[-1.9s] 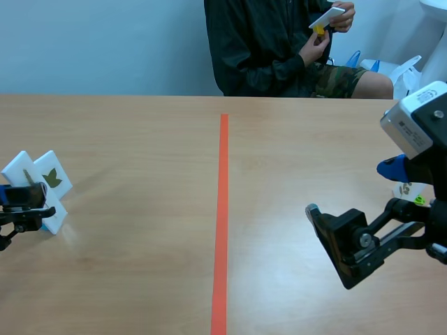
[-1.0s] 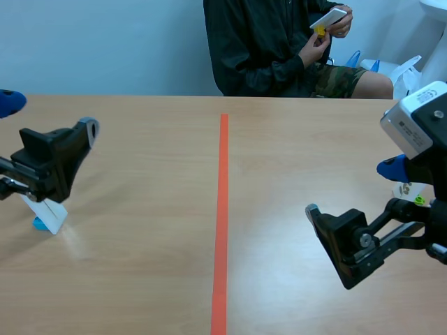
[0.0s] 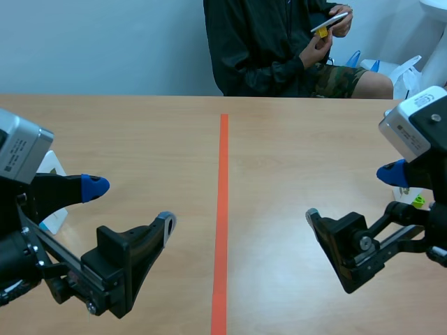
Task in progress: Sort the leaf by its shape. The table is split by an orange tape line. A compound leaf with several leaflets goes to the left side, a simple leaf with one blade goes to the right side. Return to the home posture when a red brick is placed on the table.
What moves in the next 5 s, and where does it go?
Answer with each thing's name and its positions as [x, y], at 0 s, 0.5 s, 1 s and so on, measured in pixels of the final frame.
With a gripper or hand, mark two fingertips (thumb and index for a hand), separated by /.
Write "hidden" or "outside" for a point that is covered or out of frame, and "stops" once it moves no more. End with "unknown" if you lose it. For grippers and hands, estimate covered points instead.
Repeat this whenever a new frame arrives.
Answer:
white fern leaf card on yellow brick: [328, 24] [313, 51] [269, 127] [218, 220] [220, 223] [220, 223] [220, 223] [220, 223] [218, 223] [242, 217] [306, 197]
red and green brick stack: hidden hidden hidden hidden hidden hidden hidden hidden [358, 32] [334, 32] [337, 35]
hand on the left: [318, 36]/[330, 30] [304, 66]/[315, 71] [268, 130]/[261, 149] [230, 197]/[197, 219] [263, 166]/[237, 174] [326, 90]/[326, 98] [353, 60]/[363, 68] [354, 60]/[364, 68] [353, 60]/[363, 69] stops
hand on the right: [330, 13]/[333, 26] [331, 12]/[332, 23] [339, 19]/[340, 28] [351, 29]/[351, 37] [351, 27]/[351, 35] outside outside outside [353, 24]/[362, 25] [332, 20]/[343, 27] [336, 23]/[346, 28]
robot's right gripper: [313, 213]/[379, 176] [313, 213]/[379, 176] [313, 213]/[379, 176] [312, 210]/[379, 173] [306, 215]/[370, 175] [306, 224]/[355, 187] [245, 238]/[285, 202] [197, 247]/[236, 205] [205, 241]/[222, 221] [211, 228]/[214, 226] [262, 176]/[264, 173]

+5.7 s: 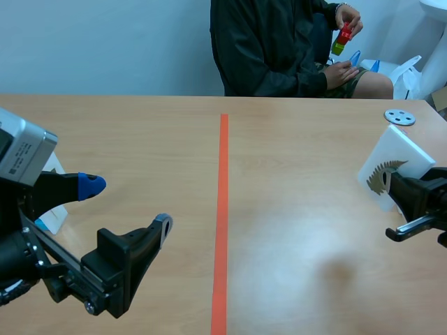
white fern leaf card on yellow brick: [396, 170] [404, 185] [411, 198] [408, 204] stops
red and green brick stack: [342, 38] [342, 39] [342, 40] [341, 41] [340, 41] [347, 37] [356, 33] [354, 39] [343, 37] [299, 75] [239, 163]
hand on the left: [349, 63]/[358, 70] [349, 63]/[358, 70] [349, 63]/[358, 70] [349, 63]/[358, 70] [349, 63]/[358, 70] [349, 53]/[359, 58] [349, 37]/[359, 39] [349, 38]/[358, 40] [342, 37]/[350, 40] [296, 70]/[295, 81] [237, 149]/[217, 170]
hand on the right: [341, 28]/[351, 29] [340, 28]/[350, 30] [340, 29]/[350, 30] [339, 30]/[349, 32] [339, 30]/[350, 32] [346, 25]/[356, 27] [354, 21]/[365, 22] [347, 27]/[359, 27] [341, 27]/[354, 30] [347, 28]/[359, 38] [353, 37]/[365, 54]
robot's right gripper: [389, 173]/[392, 172] [398, 186]/[401, 186] [408, 202]/[411, 202] [400, 202]/[419, 204] [386, 172]/[441, 174] [379, 157]/[432, 157] [336, 133]/[395, 108] [290, 184]/[348, 146] [287, 218]/[347, 181] [295, 209]/[355, 177] [295, 208]/[356, 176]

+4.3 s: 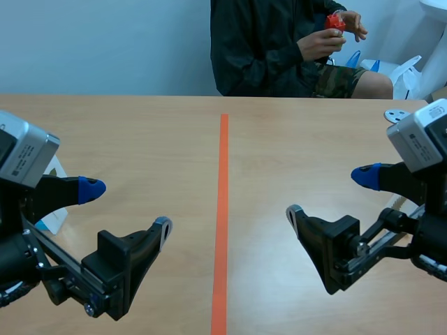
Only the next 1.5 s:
red and green brick stack: [334, 31] [247, 140] [228, 196] [217, 230]
hand on the left: [333, 31]/[342, 33] [240, 130]/[226, 152] [234, 178]/[205, 197] [231, 207]/[193, 223]
hand on the right: [344, 24]/[356, 29] [351, 34]/[364, 53] [354, 42]/[366, 57] [356, 47]/[367, 59]

